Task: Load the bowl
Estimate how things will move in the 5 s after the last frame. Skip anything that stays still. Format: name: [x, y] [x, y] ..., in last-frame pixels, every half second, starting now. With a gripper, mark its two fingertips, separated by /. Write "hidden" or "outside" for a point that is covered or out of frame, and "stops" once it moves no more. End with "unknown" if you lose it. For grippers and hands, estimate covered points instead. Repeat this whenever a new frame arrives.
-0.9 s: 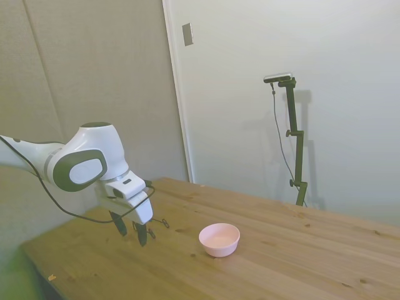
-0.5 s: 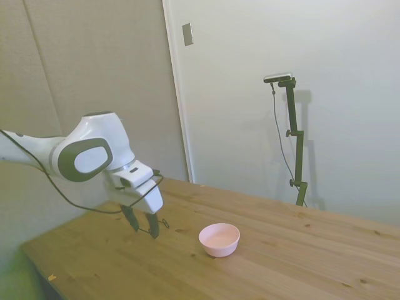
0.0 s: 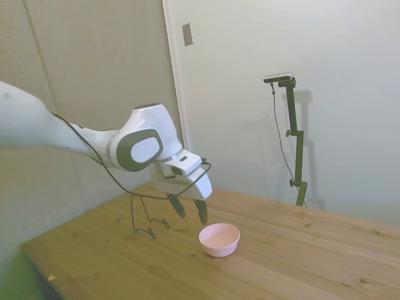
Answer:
pink bowl: [219, 240] [219, 240] [219, 240] [221, 241] [223, 240] [225, 239] [200, 226] [167, 212] [147, 204] [147, 207] [148, 209]
robot gripper: [183, 217]/[204, 224] [194, 228]/[215, 236] [201, 236]/[221, 245] [204, 238]/[218, 245] [207, 237]/[215, 242] [210, 234]/[213, 236] [185, 220]/[187, 221] [152, 203]/[155, 204] [133, 193]/[135, 194] [133, 195]/[135, 197] [134, 198]/[136, 200]

